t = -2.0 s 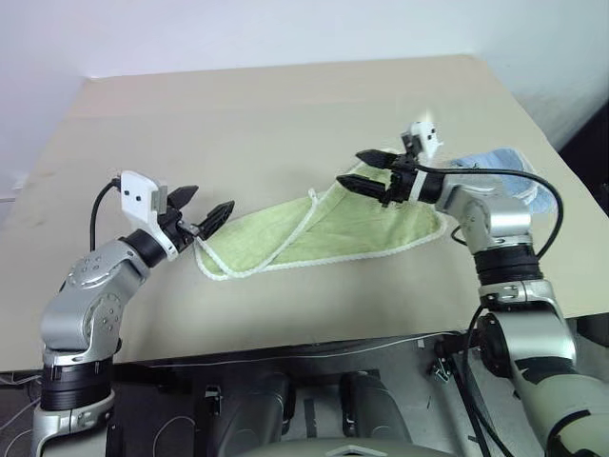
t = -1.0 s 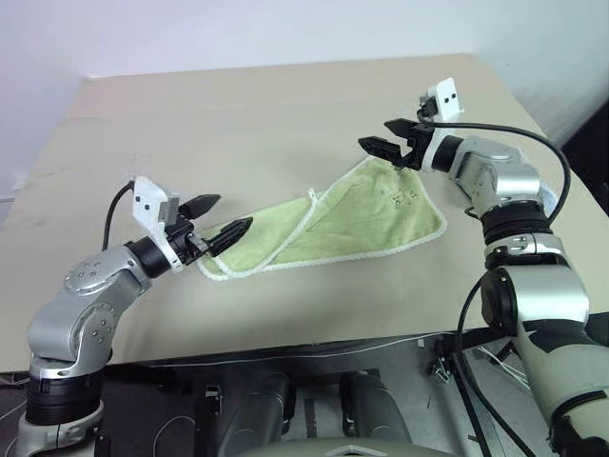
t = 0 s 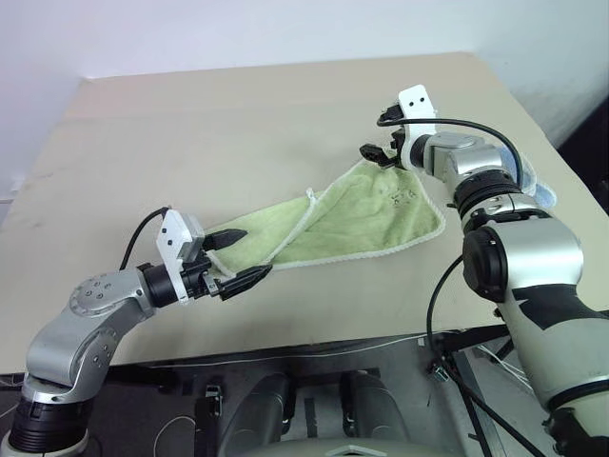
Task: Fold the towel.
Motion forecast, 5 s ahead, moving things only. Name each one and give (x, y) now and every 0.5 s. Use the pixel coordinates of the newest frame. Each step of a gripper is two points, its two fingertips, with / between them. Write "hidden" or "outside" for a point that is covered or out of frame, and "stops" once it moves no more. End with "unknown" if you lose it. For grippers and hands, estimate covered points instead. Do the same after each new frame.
green towel: (333, 221) (333, 221) (333, 221) (333, 221) (333, 221) (334, 224) (340, 232) stops
left gripper: (247, 232)/(273, 266) (240, 230)/(268, 263) (243, 222)/(269, 255) (252, 217)/(277, 251) (255, 215)/(280, 249) (258, 218)/(282, 250) (259, 220)/(283, 253) (259, 221)/(282, 255) (260, 219)/(283, 251) (265, 216)/(286, 251) (276, 201)/(298, 237)
right gripper: (383, 149)/(360, 149) (393, 161)/(380, 162) (408, 184)/(402, 185) (423, 210)/(419, 210) (425, 222)/(422, 222) (430, 239)/(427, 240) (444, 271)/(441, 274) (455, 272)/(447, 294) (470, 167)/(458, 184) (403, 188)/(399, 188) (414, 194)/(410, 192)

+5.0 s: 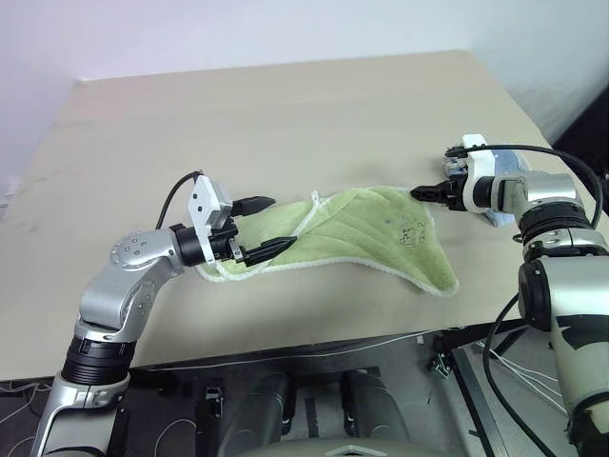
green towel: (343, 235) (343, 235) (343, 235) (357, 220) (349, 190) (349, 175) (348, 177) (347, 181) (345, 186) (344, 191) (338, 195)
left gripper: (276, 201)/(298, 237) (276, 201)/(298, 237) (270, 215)/(293, 249) (246, 213)/(270, 245) (240, 214)/(264, 245) (243, 238)/(265, 272) (245, 247)/(259, 276) (243, 259)/(247, 273) (243, 259)/(249, 274) (243, 260)/(251, 274) (232, 239)/(238, 251)
right gripper: (414, 194)/(410, 192) (409, 199)/(403, 195) (416, 198)/(414, 197) (422, 144)/(420, 143) (418, 77)/(416, 75) (415, 40)/(413, 38) (414, 47)/(412, 45) (414, 56)/(412, 54) (413, 64)/(411, 62) (412, 72)/(410, 70) (413, 75)/(411, 73)

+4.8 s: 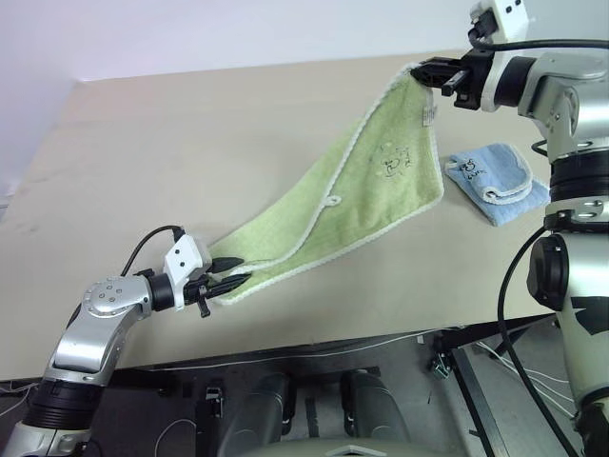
green towel: (344, 192) (330, 199) (305, 170) (272, 90) (290, 128) (297, 193) (301, 244) (291, 253) stops
left gripper: (245, 260)/(252, 274) (212, 208)/(217, 216) (163, 129)/(165, 131) (115, 37)/(118, 40) (143, 104)/(145, 107) (156, 200)/(157, 204) (156, 282)/(157, 284) (160, 275)/(161, 278) (157, 257)/(158, 260) (168, 249)/(169, 252) (158, 244)/(176, 251)
right gripper: (412, 73)/(410, 71) (415, 78)/(413, 76) (423, 74)/(421, 72) (436, 46)/(434, 44) (441, 68)/(439, 66) (455, 146)/(453, 146) (462, 223)/(461, 225) (430, 209)/(427, 212) (407, 186)/(405, 188) (402, 186)/(399, 188) (405, 174)/(395, 195)

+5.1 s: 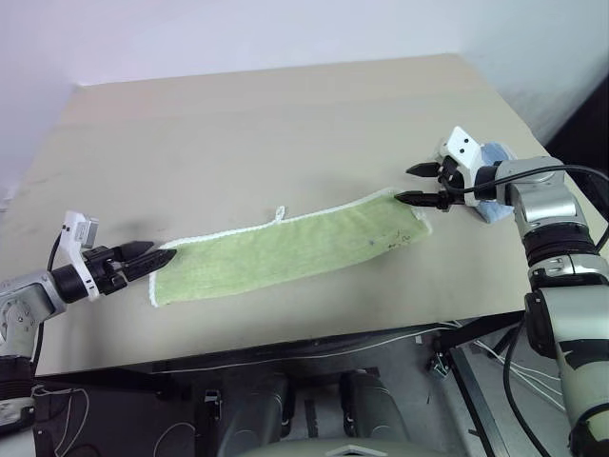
green towel: (287, 250) (287, 250) (287, 250) (287, 250) (291, 250) (294, 250) (312, 246) (301, 249) (287, 254) stops
left gripper: (154, 243)/(177, 250) (183, 234)/(202, 254) (213, 226)/(228, 258) (238, 221)/(249, 263) (238, 223)/(250, 264) (239, 224)/(251, 266) (240, 222)/(253, 264) (242, 223)/(254, 264) (242, 231)/(255, 272) (243, 224)/(256, 259) (246, 210)/(258, 234)
right gripper: (405, 170)/(394, 196) (418, 194)/(407, 204) (430, 217)/(420, 211) (432, 235)/(423, 216) (431, 229)/(425, 218) (429, 223)/(427, 220) (441, 211)/(439, 209) (380, 205)/(378, 204) (322, 244)/(320, 243) (313, 237)/(309, 241) (322, 208)/(314, 219)

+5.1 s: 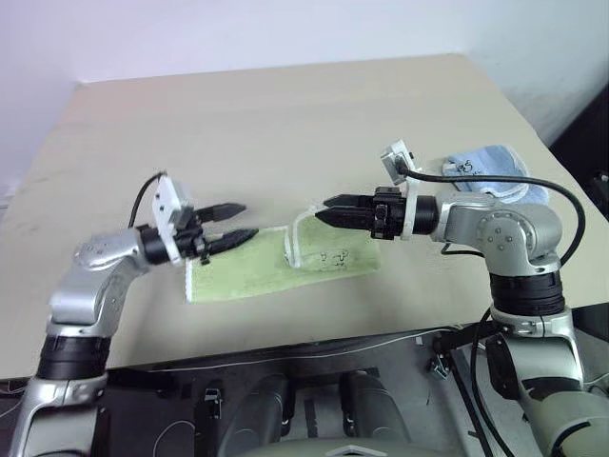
green towel: (285, 255) (285, 255) (285, 255) (285, 255) (285, 255) (285, 255) (285, 255) (285, 255) (287, 255) (288, 254) (305, 246)
left gripper: (246, 207)/(259, 229) (311, 220)/(314, 224) (327, 245)/(330, 248) (289, 222)/(303, 236) (240, 192)/(267, 220) (178, 258)/(200, 267) (188, 302)/(196, 299) (195, 290)/(200, 282) (199, 293)/(202, 286) (202, 285)/(205, 282) (233, 228)/(235, 225)
right gripper: (324, 202)/(315, 214) (328, 202)/(326, 204) (320, 221)/(318, 223) (324, 216)/(319, 229) (328, 203)/(320, 230) (318, 203)/(314, 241) (309, 199)/(306, 238) (310, 199)/(308, 238) (314, 197)/(311, 236) (317, 195)/(313, 234) (329, 185)/(323, 223)

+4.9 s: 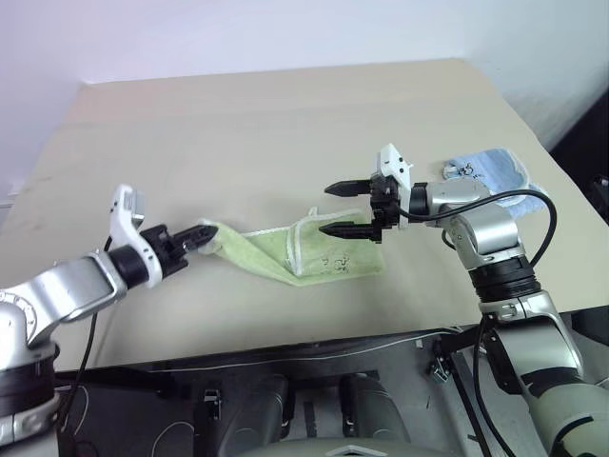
green towel: (301, 248) (320, 242) (326, 243) (332, 244) stops
left gripper: (216, 230)/(218, 228) (303, 220)/(305, 217) (333, 228)/(336, 225) (363, 236)/(366, 233) (389, 249)/(392, 247) (398, 208)/(424, 228) (317, 151)/(338, 188) (291, 192)/(302, 217) (315, 211)/(321, 226) (338, 230)/(341, 235) (334, 235)/(337, 238)
right gripper: (324, 190)/(319, 228) (352, 166)/(340, 202) (368, 163)/(352, 198) (385, 161)/(365, 195) (399, 159)/(376, 192) (412, 150)/(384, 179) (406, 143)/(389, 157) (338, 201)/(336, 203) (346, 207)/(344, 210) (353, 214)/(351, 217) (347, 213)/(343, 219)

